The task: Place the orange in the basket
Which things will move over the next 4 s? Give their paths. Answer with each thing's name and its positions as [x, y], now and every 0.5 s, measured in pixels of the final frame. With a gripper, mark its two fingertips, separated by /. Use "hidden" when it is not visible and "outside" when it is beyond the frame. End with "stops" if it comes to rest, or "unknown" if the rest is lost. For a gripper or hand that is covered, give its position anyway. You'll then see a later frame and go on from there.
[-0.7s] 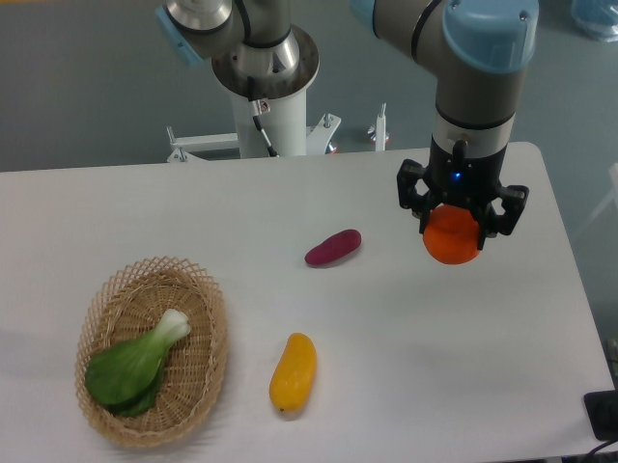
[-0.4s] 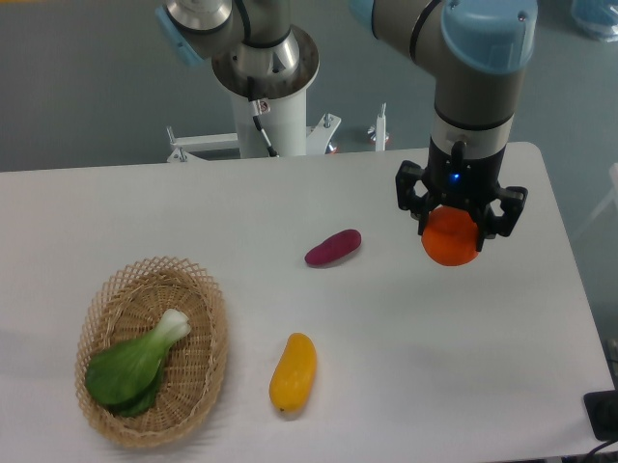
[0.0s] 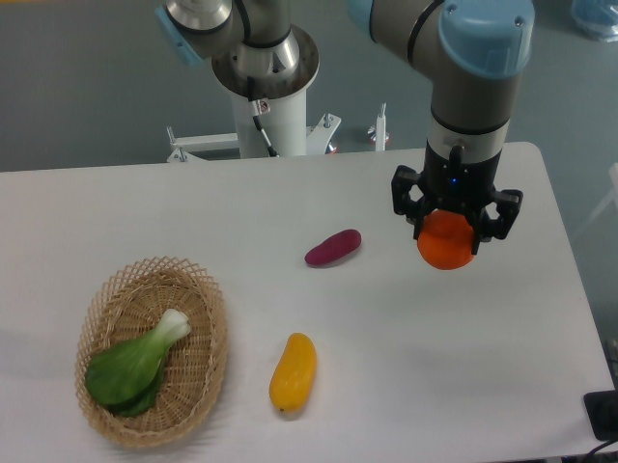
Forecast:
orange: [446, 241] [358, 297] [262, 347] [184, 381] [163, 398] [172, 396] stops
gripper: [466, 250]/[422, 238] [421, 283]/[377, 277] [284, 346]/[241, 348] [195, 381]/[155, 381] [177, 400]/[138, 398] [186, 398]/[127, 395] [195, 399]/[132, 395] [266, 382]/[200, 379] [354, 343]/[289, 332]

